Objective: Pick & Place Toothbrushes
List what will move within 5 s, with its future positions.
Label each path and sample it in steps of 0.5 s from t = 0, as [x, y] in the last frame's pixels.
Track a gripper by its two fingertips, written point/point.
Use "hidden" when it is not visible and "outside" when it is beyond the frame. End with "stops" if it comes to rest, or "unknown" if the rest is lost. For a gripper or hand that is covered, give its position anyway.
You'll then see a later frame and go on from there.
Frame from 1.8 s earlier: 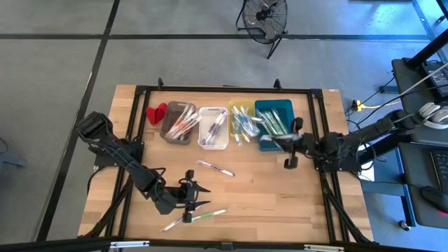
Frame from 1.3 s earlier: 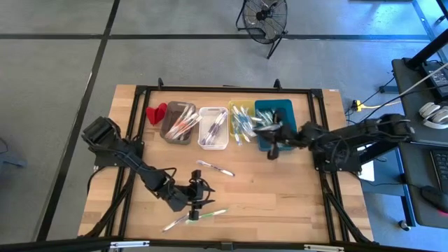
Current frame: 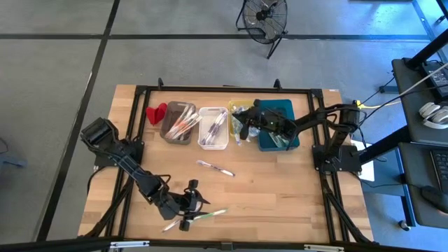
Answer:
robot's left gripper: [210, 205]/[209, 213] [210, 204]/[209, 213] [210, 204]/[209, 213] [210, 204]/[209, 213] [210, 204]/[209, 213] [210, 204]/[209, 213] [210, 204]/[209, 213] [208, 210]/[205, 219] [198, 217]/[195, 225] [194, 207]/[195, 214] [196, 204]/[196, 210]
robot's right gripper: [232, 114]/[233, 113] [232, 118]/[234, 113] [232, 118]/[237, 110] [231, 128]/[236, 118] [238, 131]/[243, 121] [240, 132]/[245, 123] [243, 147]/[246, 136] [245, 182]/[243, 172] [246, 196]/[245, 187] [244, 196]/[242, 188] [243, 196]/[242, 189]

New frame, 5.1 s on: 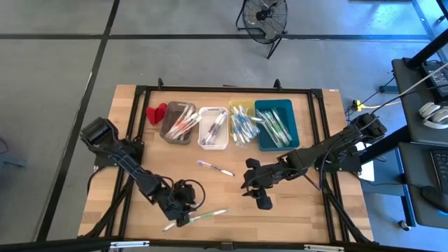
purple toothbrush: [181, 218] [181, 218] [182, 216] [182, 213] [183, 209] [190, 197] [199, 169] [204, 155] [208, 141] [213, 127] [214, 129]
robot's left gripper: [195, 204]/[196, 210] [195, 205]/[196, 210] [197, 207]/[198, 213] [198, 207]/[198, 210] [198, 208]/[198, 208] [205, 197]/[205, 198] [216, 170]/[216, 170] [228, 124]/[228, 124] [224, 110]/[224, 110] [224, 115]/[224, 115] [225, 116]/[225, 116]
robot's right gripper: [243, 196]/[241, 189] [242, 195]/[241, 190] [242, 196]/[241, 189] [242, 195]/[241, 190] [242, 194]/[241, 191] [239, 195]/[239, 192] [236, 197]/[234, 192] [239, 205]/[237, 200] [236, 210]/[235, 207] stops

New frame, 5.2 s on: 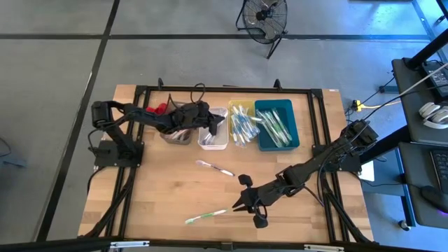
robot's left gripper: [224, 118]/[225, 118] [223, 117]/[225, 119] [225, 113]/[227, 117] [217, 138]/[215, 144] [203, 155]/[202, 162] [195, 157]/[194, 164] [194, 159]/[193, 166] [178, 137]/[177, 144] [187, 150]/[187, 155] [193, 170]/[192, 176] [193, 178]/[193, 184]
robot's right gripper: [234, 211]/[233, 208] [234, 211]/[233, 207] [234, 212]/[233, 209] [230, 218]/[227, 211] [221, 221]/[216, 209] [216, 223]/[210, 214] [207, 210]/[202, 200] [206, 208]/[201, 197] [214, 217]/[210, 205] [217, 219]/[214, 209] [217, 216]/[217, 215]

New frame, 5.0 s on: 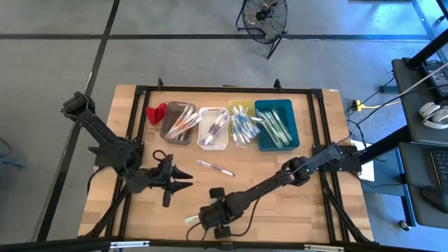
green toothbrush: [206, 214] [235, 204] [246, 164] [271, 128] [274, 121] [273, 124] stops
robot's left gripper: [193, 178]/[193, 184] [191, 173]/[191, 179] [191, 172]/[192, 177] [194, 168]/[196, 174] [200, 159]/[202, 165] [208, 151]/[209, 156] [208, 146]/[209, 152] [209, 157]/[208, 162] [212, 161]/[211, 165] stops
robot's right gripper: [217, 216]/[217, 215] [246, 202]/[247, 201] [248, 172]/[248, 171] [286, 135]/[287, 135] [278, 128]/[279, 128] [278, 134]/[278, 133] [273, 130]/[282, 123] [266, 129]/[276, 117] [262, 136]/[271, 121] [258, 138]/[266, 123] [256, 140]/[263, 125]

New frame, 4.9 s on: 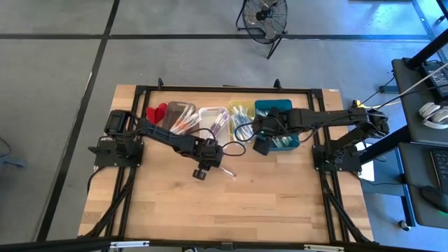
purple toothbrush: [218, 167] [218, 167] [219, 163] [220, 126] [218, 119] [217, 121] [216, 125] stops
robot's left gripper: [211, 162]/[210, 166] [210, 165]/[210, 166] [212, 160]/[212, 161] [219, 128]/[219, 128] [217, 123]/[218, 124] [214, 127]/[215, 127] [213, 128]/[215, 130] [214, 125]/[217, 128] [209, 129]/[211, 133] [203, 146]/[203, 147] [185, 144]/[185, 144]
robot's right gripper: [256, 140]/[263, 125] [256, 141]/[263, 125] [256, 141]/[263, 125] [255, 138]/[264, 124] [257, 148]/[265, 132] [257, 152]/[265, 135] [255, 155]/[263, 138] [250, 156]/[257, 140] [242, 159]/[247, 142] [237, 171]/[237, 159] [243, 166]/[243, 165]

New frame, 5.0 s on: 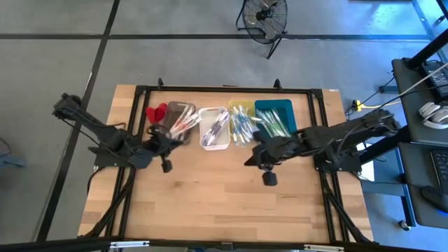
robot's left gripper: [185, 144]/[185, 144] [172, 139]/[172, 139] [174, 147]/[174, 147] [176, 151]/[176, 151] [180, 145]/[180, 145] [181, 134]/[181, 134] stops
robot's right gripper: [243, 166]/[243, 165] [269, 154]/[269, 154] [273, 158]/[273, 158] [273, 160]/[273, 160] [273, 155]/[273, 154] [277, 154]/[277, 154] [280, 162]/[279, 162] [279, 164]/[278, 162] [280, 165]/[278, 162] [287, 163]/[284, 158] [288, 163]/[285, 157]

